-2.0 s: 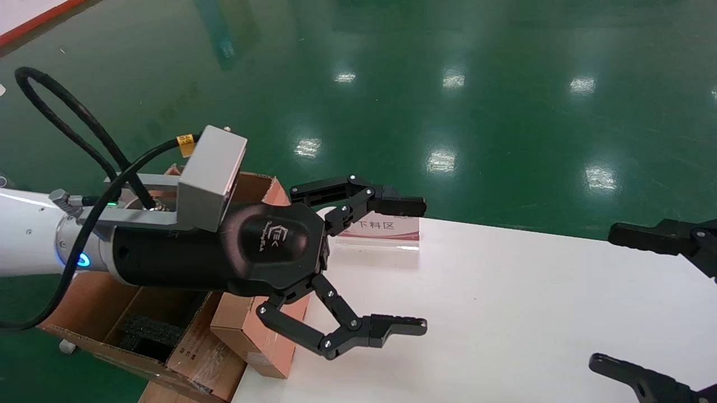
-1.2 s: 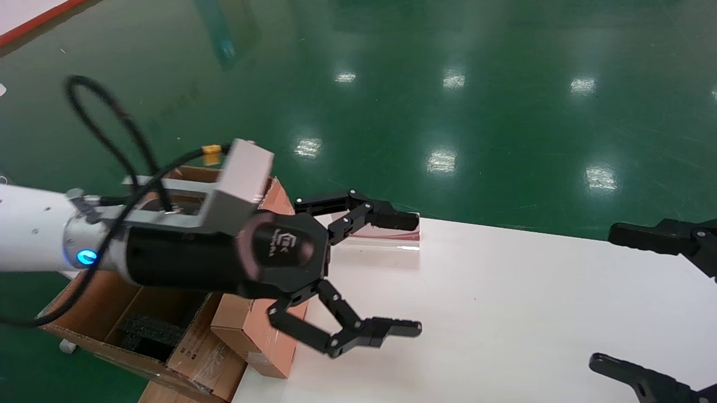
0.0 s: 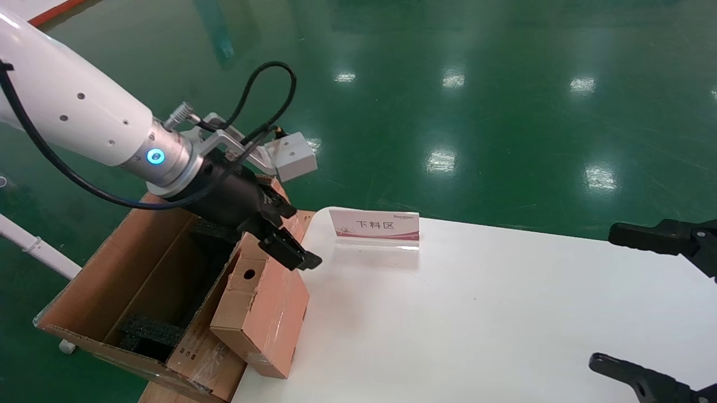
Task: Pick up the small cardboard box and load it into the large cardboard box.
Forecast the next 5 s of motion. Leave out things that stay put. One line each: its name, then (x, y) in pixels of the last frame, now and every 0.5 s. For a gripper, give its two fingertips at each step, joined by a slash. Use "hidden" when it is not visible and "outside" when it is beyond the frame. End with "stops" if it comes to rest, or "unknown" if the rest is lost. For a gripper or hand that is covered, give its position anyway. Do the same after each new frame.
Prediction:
small cardboard box: (261, 303) (261, 303) (261, 303) (261, 303) (261, 303) (261, 303) (262, 303) (264, 302) (268, 302) (268, 302) (282, 225)
robot's left gripper: (320, 254)/(304, 213) (288, 257)/(266, 220) (275, 275)/(252, 239) (273, 293)/(250, 258) (280, 294)/(256, 261) (282, 293)/(257, 261) (281, 293)/(257, 261) (279, 290)/(262, 267) (275, 284)/(268, 274) (274, 281)/(270, 276) (284, 235)/(280, 231)
robot's right gripper: outside/(712, 271) outside/(712, 271) outside/(712, 271) outside/(712, 271) outside/(712, 271) outside/(713, 271) outside/(713, 271) outside/(713, 271) outside/(709, 273) (689, 386)/(691, 283) (672, 349)/(674, 304)

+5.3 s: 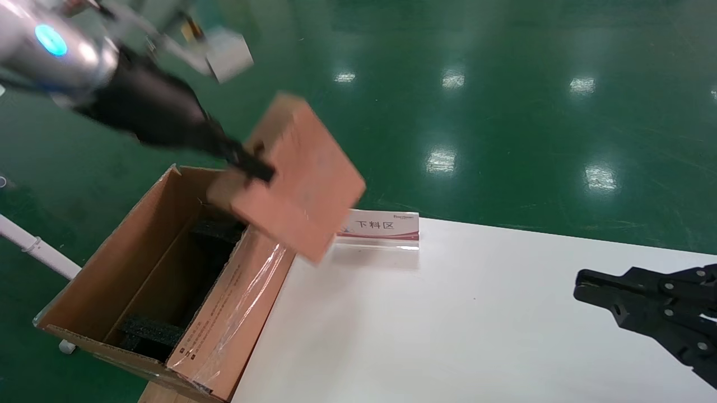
small cardboard box: (290, 179) (238, 194) (185, 210) (132, 225) (137, 236) (141, 245) (140, 244) (144, 246) (148, 248) stops
robot's left gripper: (268, 159)/(264, 156) (174, 105)/(169, 101) (134, 163)/(130, 159) (134, 197)/(130, 194) (142, 212)/(137, 209) (137, 217)/(133, 214) (137, 215)/(133, 212) (144, 217)/(140, 214) (146, 222)/(142, 219) stops
robot's right gripper: (669, 335)/(670, 316) (668, 328)/(669, 321) (668, 328)/(669, 321) (669, 333)/(669, 317) (675, 359)/(678, 298) (696, 397)/(698, 279) outside/(711, 272) stops

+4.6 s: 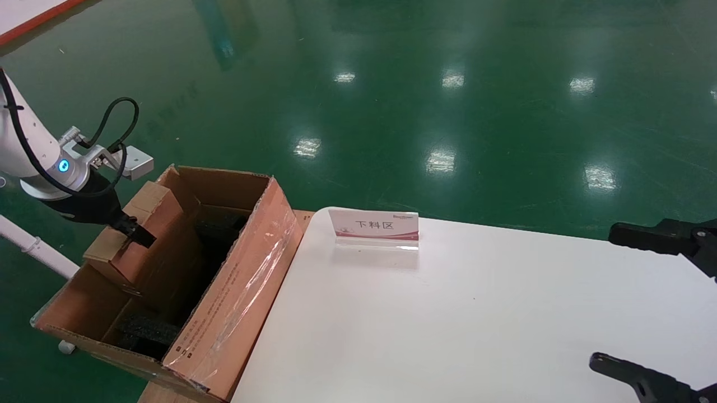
small cardboard box: (152, 252) (149, 252) (151, 261) (184, 294) (193, 302) stops
robot's left gripper: (146, 226)/(142, 223) (145, 227)/(140, 224) (148, 229)/(137, 221) (166, 224)/(142, 207) (224, 193)/(197, 171) (259, 190)/(233, 166) (325, 221)/(305, 189) (385, 256)/(371, 209) (423, 285)/(414, 215) (416, 303)/(412, 203) (410, 306)/(407, 200)

